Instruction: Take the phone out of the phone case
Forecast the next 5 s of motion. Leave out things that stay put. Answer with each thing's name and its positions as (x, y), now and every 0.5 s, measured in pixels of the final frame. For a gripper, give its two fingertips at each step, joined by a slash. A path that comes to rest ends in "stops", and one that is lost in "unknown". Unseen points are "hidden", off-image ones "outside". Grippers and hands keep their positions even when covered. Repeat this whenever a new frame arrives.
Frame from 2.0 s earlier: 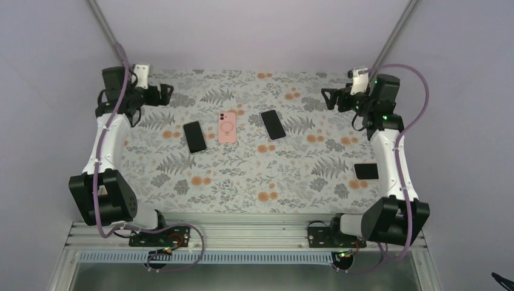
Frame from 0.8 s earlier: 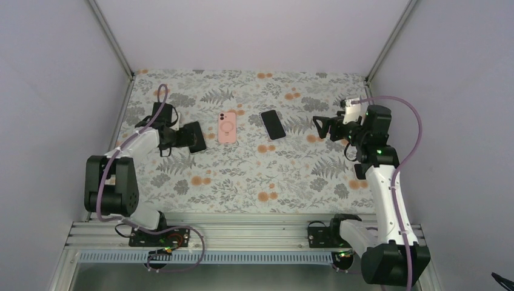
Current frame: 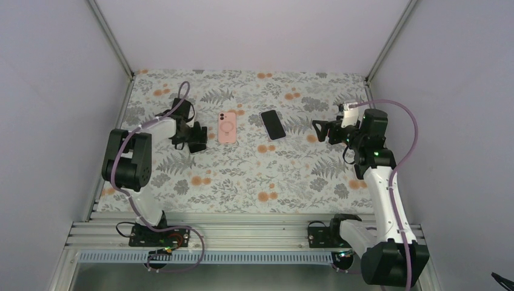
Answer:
black smartphone: (196, 137) (198, 136) (196, 136) (194, 135) (193, 132) (196, 126) (217, 113) (261, 101) (281, 102) (295, 103) (297, 102)
clear phone case with white ring: (196, 137) (198, 136) (196, 136) (194, 135) (193, 132) (196, 126) (217, 113) (261, 101) (281, 102) (295, 103) (297, 102)
robot's left gripper: (185, 140)/(207, 139) (187, 133)/(209, 137) (186, 138)/(207, 146) (179, 138)/(200, 144) (181, 136)/(198, 141) (181, 127)/(199, 133) (204, 114)/(222, 122) (248, 103)/(264, 115) (269, 102)/(285, 115) (282, 101)/(298, 115) (281, 100)/(300, 118)
robot's right gripper: (313, 122)/(336, 118) (313, 122)/(336, 117) (310, 107)/(331, 102) (307, 97)/(325, 93) (305, 93)/(322, 91) (305, 90)/(320, 93) (302, 101)/(313, 109) (297, 104)/(308, 112) (292, 102)/(300, 108) (294, 101)/(296, 103) (296, 100)/(297, 100)

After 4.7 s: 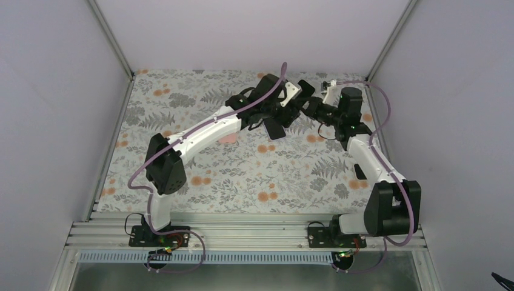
black smartphone: (296, 102) (298, 101) (299, 104) (299, 111) (298, 114) (296, 115) (296, 115) (295, 114) (293, 119) (291, 124) (288, 124)
clear phone case with white ring: (296, 102) (298, 101) (299, 104) (299, 111) (298, 114) (296, 115) (296, 115) (295, 114) (293, 119) (291, 124) (288, 124)
robot's left gripper: (283, 102)/(299, 115) (276, 99)/(293, 118) (262, 102)/(269, 123) (269, 120)/(269, 140) (274, 126)/(274, 143) (276, 127)/(276, 139) (275, 128)/(276, 137) (274, 127)/(275, 135) (265, 117)/(267, 122) (255, 106)/(255, 118) (274, 122)/(271, 133)
robot's right gripper: (295, 101)/(296, 102) (300, 99)/(301, 100) (297, 104)/(298, 104) (300, 112)/(300, 111) (299, 116)/(299, 114) (296, 117)/(296, 116) (295, 117)/(295, 115) (295, 116)/(295, 114) (292, 124)/(292, 123) (291, 125)/(290, 123) (287, 126)/(287, 124)

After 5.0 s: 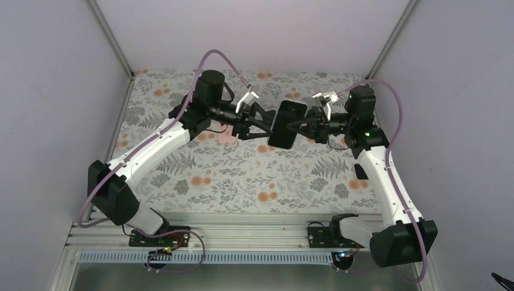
black smartphone: (288, 125) (284, 119) (280, 114) (279, 112) (280, 110) (284, 104) (286, 101) stops
clear phone case with white ring: (288, 125) (284, 119) (280, 114) (279, 112) (280, 110) (284, 104) (286, 101) stops
robot's left gripper: (274, 123)/(272, 133) (276, 125)/(276, 128) (271, 114)/(271, 116) (271, 113)/(272, 115) (270, 113)/(271, 119) (260, 115)/(261, 123) (266, 121)/(266, 128) (267, 119)/(267, 126) (268, 118)/(269, 122) (269, 117)/(270, 121) (271, 114)/(272, 117)
robot's right gripper: (287, 126)/(286, 124) (284, 126)/(284, 124) (283, 118)/(283, 111) (281, 108)/(282, 106) (282, 107)/(282, 107) (287, 99)/(287, 98) (290, 95)/(290, 95) (290, 98)/(290, 97) (291, 96)/(291, 96) (292, 95)/(292, 94) (295, 92)/(295, 92)

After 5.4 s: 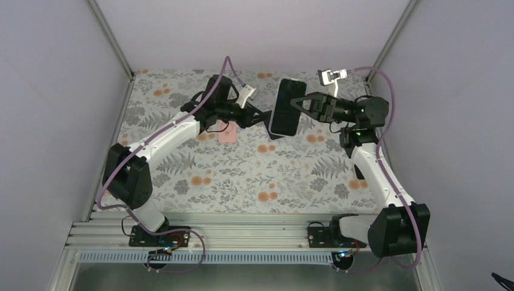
black smartphone: (288, 107) (288, 106) (286, 107) (282, 113) (280, 120) (279, 126) (279, 126) (281, 119) (286, 107) (288, 102) (288, 102)
clear phone case with white ring: (288, 107) (288, 106) (286, 107) (282, 113) (280, 120) (279, 126) (279, 126) (281, 119) (286, 107) (288, 102) (288, 102)
robot's left gripper: (264, 115)/(266, 117) (252, 104)/(254, 111) (262, 103)/(261, 113) (272, 105)/(271, 110) (272, 111)/(272, 112) (272, 116)/(272, 117) (273, 119)/(273, 120) (265, 107)/(264, 117) (261, 111)/(261, 120) stops
robot's right gripper: (291, 101)/(291, 100) (291, 103)/(291, 102) (289, 100)/(289, 99) (283, 109)/(282, 109) (282, 115)/(281, 113) (280, 121)/(280, 119) (277, 123)/(277, 122) (279, 109)/(279, 108) (288, 93)/(288, 92) stops

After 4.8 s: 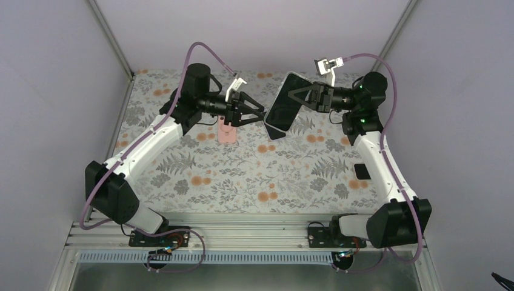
black smartphone: (288, 102) (289, 103) (289, 103) (288, 103) (281, 110) (277, 119) (275, 126) (274, 128) (272, 121) (270, 114) (265, 105)
clear phone case with white ring: (288, 102) (289, 103) (289, 103) (288, 103) (281, 110) (277, 119) (275, 126) (274, 128) (272, 121) (270, 114) (265, 105)
robot's left gripper: (264, 110)/(263, 118) (264, 114)/(262, 121) (264, 113)/(264, 120) (264, 112)/(265, 118) (265, 116)/(266, 121) (265, 120)/(265, 125) (267, 126)/(266, 130) (268, 132)/(267, 134) (267, 129)/(266, 130) (263, 119)/(263, 119) (258, 112)/(259, 112)
robot's right gripper: (289, 93)/(288, 93) (289, 94)/(289, 93) (289, 94)/(288, 94) (288, 95)/(288, 95) (280, 103)/(280, 103) (275, 114)/(275, 113) (272, 120)/(272, 119) (271, 124)/(271, 123) (271, 118)/(270, 117) (282, 97)/(285, 91) (272, 95)/(290, 82)

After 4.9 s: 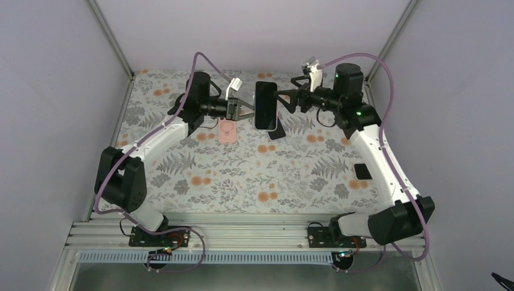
black smartphone: (266, 105) (261, 102) (258, 100) (258, 100) (258, 100) (258, 100) (259, 100) (257, 95) (264, 75) (267, 72) (264, 75)
clear phone case with white ring: (266, 105) (261, 102) (258, 100) (257, 100) (257, 100) (257, 101) (256, 101) (251, 100) (238, 101) (210, 102) (197, 110)
robot's left gripper: (259, 112)/(259, 112) (256, 109)/(256, 108) (253, 107)/(254, 106) (253, 108)/(253, 107) (253, 108)/(253, 106) (253, 106)/(253, 105) (253, 107)/(253, 106) (248, 105)/(249, 105) (235, 108)/(236, 107) (206, 104)/(208, 104) (192, 115)/(193, 115)
robot's right gripper: (274, 94)/(291, 81) (256, 114)/(273, 96) (250, 122)/(264, 103) (251, 119)/(265, 101) (253, 116)/(265, 99) (259, 111)/(263, 102) (261, 106)/(262, 105) (257, 103)/(258, 101) (269, 75)/(270, 74) (274, 81)/(275, 80) (271, 86)/(273, 84)

